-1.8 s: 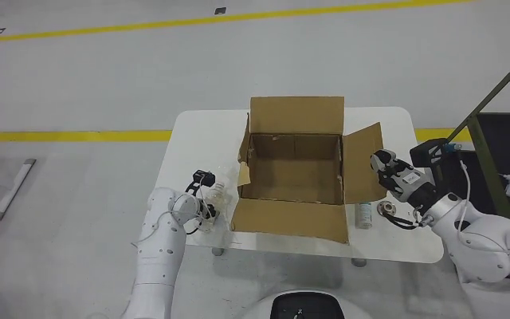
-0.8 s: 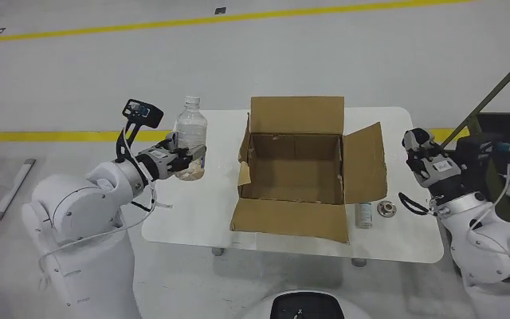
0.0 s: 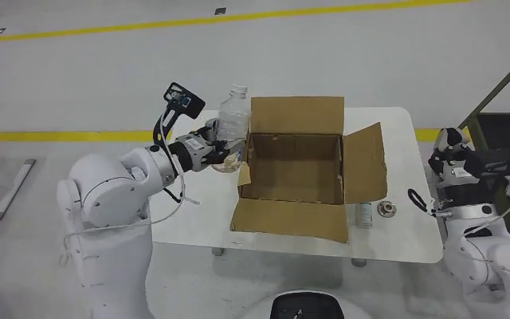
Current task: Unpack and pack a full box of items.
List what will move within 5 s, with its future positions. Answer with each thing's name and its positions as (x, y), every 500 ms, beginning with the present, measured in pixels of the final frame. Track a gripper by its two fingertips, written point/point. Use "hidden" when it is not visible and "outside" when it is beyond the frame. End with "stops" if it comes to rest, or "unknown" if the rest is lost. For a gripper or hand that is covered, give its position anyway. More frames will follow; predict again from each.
clear plastic water bottle: (232, 130) (299, 152) (299, 152) (300, 161) (294, 165) (287, 168) (283, 172) (292, 175) (301, 178) (307, 181) (304, 181)
robot's left gripper: (225, 129)/(245, 143) (292, 151)/(310, 162) (292, 153)/(310, 163) (293, 165)/(312, 168) (278, 171)/(296, 169) (272, 177)/(290, 174) (265, 176)/(299, 174) (274, 161)/(316, 162) (250, 139)/(297, 153) (218, 146)/(264, 160) (188, 151)/(235, 160)
robot's right gripper: (441, 127)/(441, 127) (469, 134)/(470, 134) (455, 138)/(456, 138) (452, 139)/(452, 139) (435, 129)/(436, 129) (425, 135)/(426, 135) (421, 138)/(428, 137) (388, 152)/(416, 149) (363, 166)/(396, 162) (366, 168)/(368, 168) (369, 170)/(369, 170)

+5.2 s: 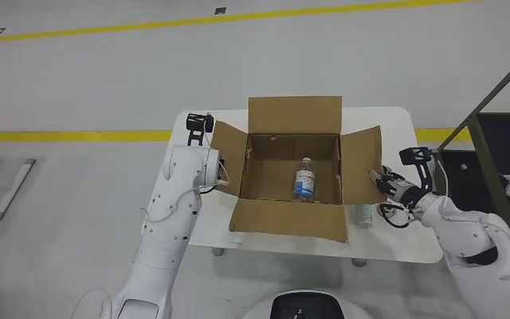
robot's left gripper: (181, 157)/(227, 163) (180, 165)/(225, 170) (186, 152)/(233, 157) (197, 146)/(244, 153) stops
robot's right gripper: (369, 172)/(369, 172) (368, 176)/(368, 175) (381, 161)/(414, 157) (399, 210)/(451, 191) (391, 213)/(440, 189) (365, 204)/(410, 194) (373, 196)/(398, 195) (372, 199)/(377, 199) (353, 197)/(387, 202) (349, 200)/(377, 202) (357, 202)/(367, 203)

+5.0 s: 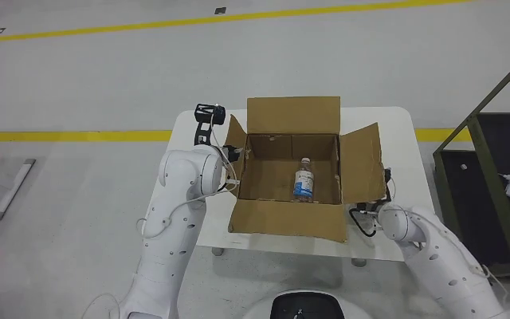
small white spray bottle: (362, 211) (376, 189) (379, 165) (319, 169) (309, 170) (316, 173) (323, 177) (328, 180) stops
robot's left gripper: (198, 146)/(245, 153) (198, 146)/(245, 153) (198, 146)/(245, 153) (191, 146)/(239, 151) (182, 147)/(230, 150) (183, 147)/(231, 151) (186, 147)/(234, 151) (188, 147)/(237, 152) (195, 146)/(243, 154) stops
robot's right gripper: (358, 202)/(367, 202) (393, 174)/(400, 179) (386, 152)/(389, 155) (308, 165)/(315, 166) (301, 167)/(310, 167) (310, 172)/(323, 171) (298, 169)/(332, 168) (369, 126)/(371, 126) (439, 186)/(463, 186) (387, 206)/(420, 201) (378, 208)/(399, 204)

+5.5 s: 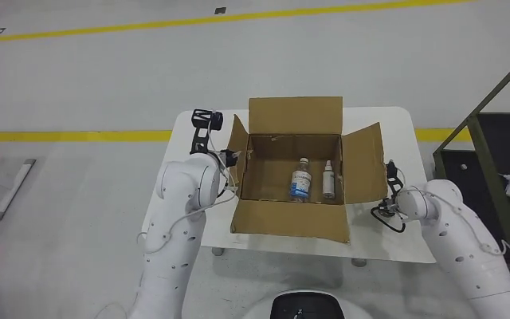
round metal flange: (386, 209) (386, 209) (392, 187) (369, 147) (325, 162) (281, 177) (282, 179) (282, 182) stops
robot's left gripper: (195, 148)/(243, 156) (194, 147)/(242, 154) (193, 146)/(241, 153) (192, 148)/(241, 153) (178, 151)/(227, 153) (166, 153)/(216, 153) (170, 150)/(219, 150) (182, 149)/(230, 153) (186, 150)/(233, 154) (186, 150)/(233, 154) (182, 152)/(228, 156)
robot's right gripper: (377, 208)/(397, 204) (377, 209)/(394, 206) (391, 182)/(396, 182) (369, 140)/(373, 141) (283, 166)/(288, 165) (275, 173)/(281, 172) (261, 169)/(280, 165) (301, 118)/(302, 118) (427, 122)/(427, 122) (419, 144)/(419, 144) (390, 150)/(390, 150)

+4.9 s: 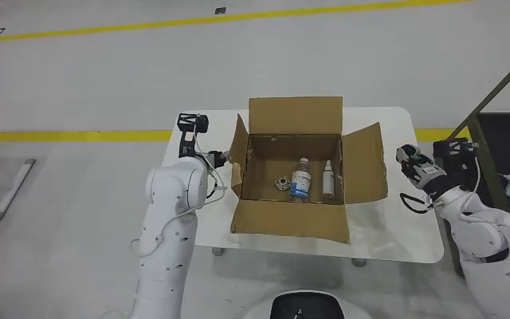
robot's left gripper: (184, 151)/(232, 155) (196, 158)/(209, 159) (223, 161)/(224, 161) (256, 157)/(256, 157) (260, 161)/(261, 161) (254, 157)/(262, 161) (233, 145)/(272, 165) (206, 146)/(250, 159) (195, 154)/(239, 163) stops
robot's right gripper: (396, 148)/(396, 148) (349, 154)/(349, 154) (335, 159)/(335, 159) (391, 122)/(391, 122) (360, 108)/(360, 108) (347, 109)/(347, 109) (345, 111)/(345, 111) (344, 115)/(344, 115) (339, 113)/(339, 113) (337, 111)/(337, 111) (325, 134)/(325, 134)

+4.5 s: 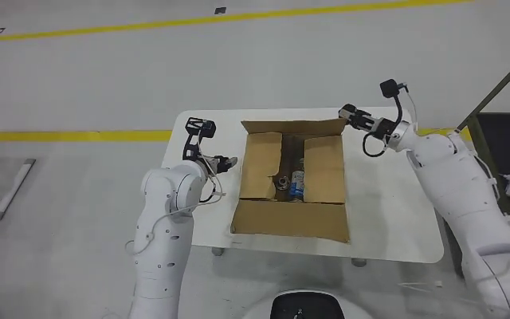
robot's left gripper: (195, 152)/(239, 162) (195, 152)/(239, 162) (191, 153)/(234, 170) (185, 179)/(222, 205) (206, 191)/(234, 228) (215, 173)/(245, 211) (217, 154)/(252, 183) (224, 157)/(258, 185) (201, 149)/(241, 169) (188, 154)/(229, 171) (203, 168)/(238, 188)
robot's right gripper: (337, 111)/(337, 111) (325, 134)/(325, 134) (327, 150)/(327, 150) (323, 150)/(323, 150) (318, 153)/(318, 152) (317, 153)/(317, 152) (338, 126)/(339, 126) (312, 150)/(312, 150) (303, 156)/(303, 155) (304, 153)/(304, 153) (307, 153)/(307, 153)

